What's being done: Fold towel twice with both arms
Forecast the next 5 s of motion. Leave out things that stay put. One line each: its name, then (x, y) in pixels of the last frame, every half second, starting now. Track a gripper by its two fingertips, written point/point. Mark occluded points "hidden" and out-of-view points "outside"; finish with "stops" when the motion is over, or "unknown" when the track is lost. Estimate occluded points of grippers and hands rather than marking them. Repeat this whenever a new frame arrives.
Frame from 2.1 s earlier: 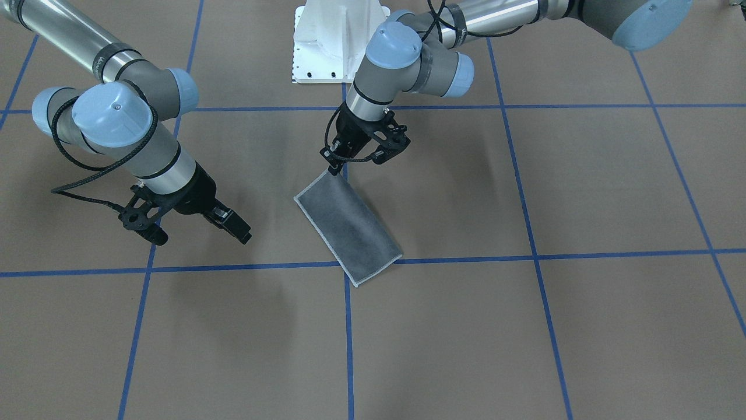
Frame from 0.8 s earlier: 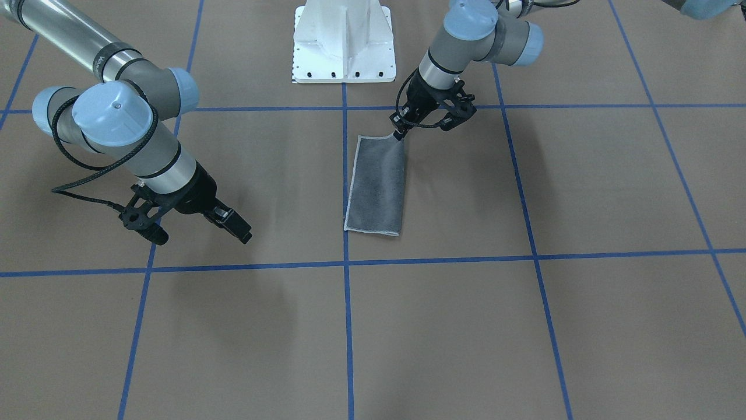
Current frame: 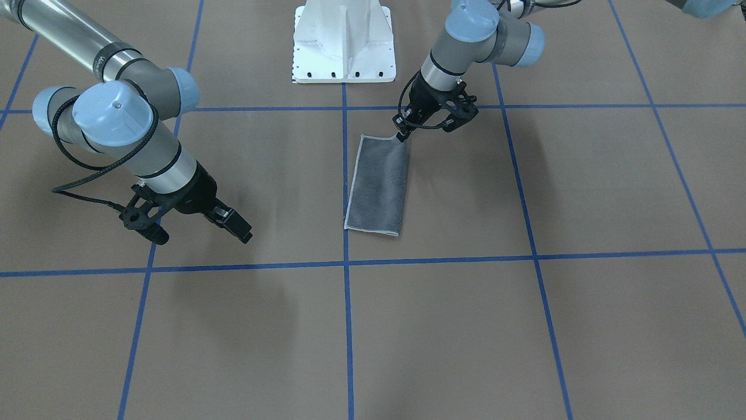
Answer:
robot's left gripper: (400, 139)/(399, 139) (411, 141)/(407, 144) (414, 141)/(407, 145) (413, 142)/(405, 146) (405, 135)/(397, 140) (403, 136)/(397, 140) (407, 137)/(401, 141) (404, 138)/(404, 138) (409, 135)/(409, 135) (403, 132)/(402, 132) (376, 135)/(376, 136)

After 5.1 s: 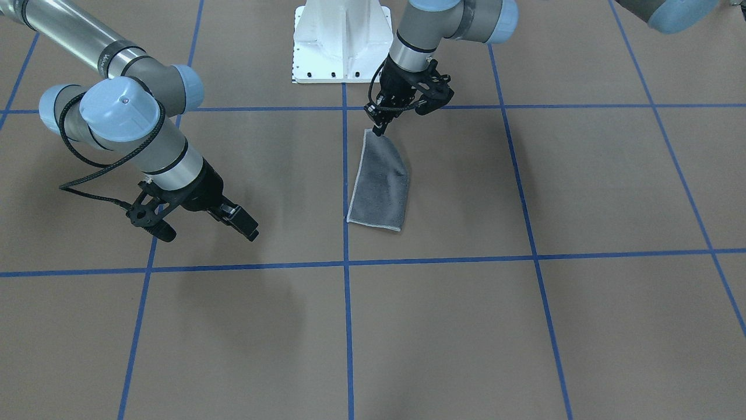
grey and pink towel: (379, 186) (378, 193) (378, 201) (379, 207) stops
robot's left gripper: (373, 141)/(373, 141) (374, 179)/(374, 179) (379, 208)/(379, 208) (389, 218)/(382, 224) (405, 221)/(382, 242) (421, 216)/(398, 239) (464, 194)/(443, 215) (476, 187)/(455, 208) stops
robot's right gripper: (254, 238)/(223, 220) (252, 238)/(221, 220) (252, 239)/(221, 221) (253, 238)/(222, 220) (256, 237)/(225, 219) (284, 228)/(252, 212) (332, 208)/(299, 197) (358, 208)/(327, 200) (366, 206)/(340, 201) (366, 209)/(343, 205) (366, 210)/(344, 206)

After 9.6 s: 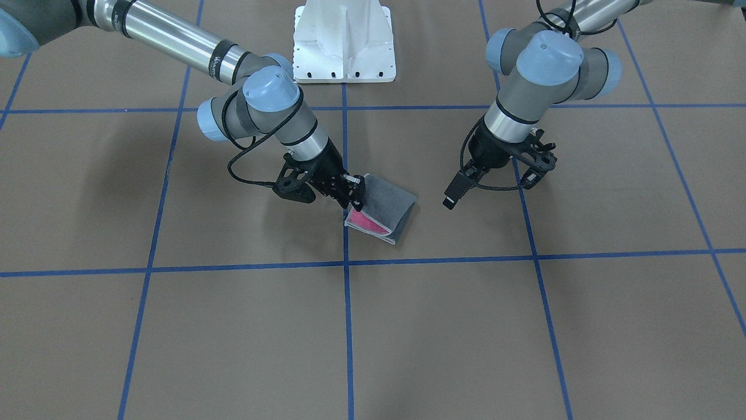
robot's left gripper: (469, 185)/(448, 205) (468, 185)/(447, 205) (467, 185)/(446, 206) (467, 185)/(446, 206) (467, 185)/(445, 205) (466, 185)/(445, 205) (466, 184)/(445, 205) (466, 184)/(445, 205) (454, 187)/(433, 208) (406, 204)/(381, 225) (377, 226)/(350, 245)
robot's right gripper: (362, 209)/(349, 207) (361, 208)/(347, 205) (360, 205)/(350, 204) (358, 205)/(353, 204) (359, 203)/(358, 202) (353, 213)/(352, 213) (349, 218)/(348, 218) (354, 222)/(346, 221) (353, 231)/(338, 229) (290, 243)/(259, 236) (235, 256)/(203, 248)

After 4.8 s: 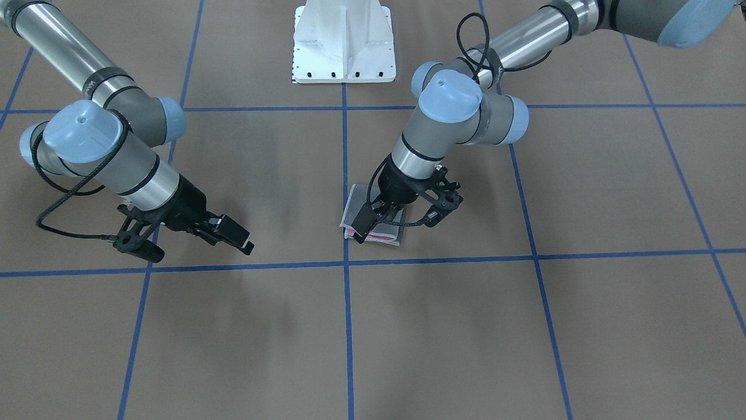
robot's left gripper: (384, 222)/(358, 241) (378, 230)/(350, 248) (387, 235)/(359, 253) (397, 236)/(370, 256) (404, 237)/(378, 256) (410, 236)/(384, 255) (407, 227)/(382, 246) (398, 218)/(373, 236) (395, 210)/(369, 227) (405, 212)/(380, 230) (414, 212)/(389, 230)
robot's right gripper: (246, 253)/(214, 244) (227, 259)/(195, 250) (225, 259)/(193, 250) (222, 261)/(190, 252) stops

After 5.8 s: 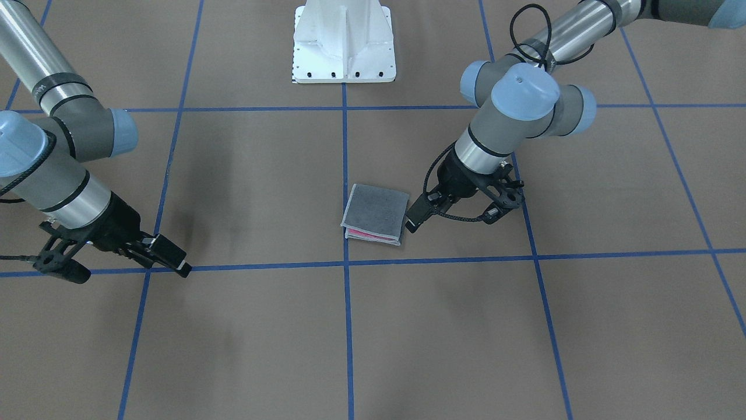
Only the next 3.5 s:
robot's left gripper: (437, 212)/(410, 228) (529, 183)/(492, 191) (640, 163)/(596, 163) (727, 159)/(685, 156) outside/(735, 154) outside outside outside
robot's right gripper: (189, 273)/(155, 266) (119, 281)/(75, 280) (3, 231)/outside outside outside stops

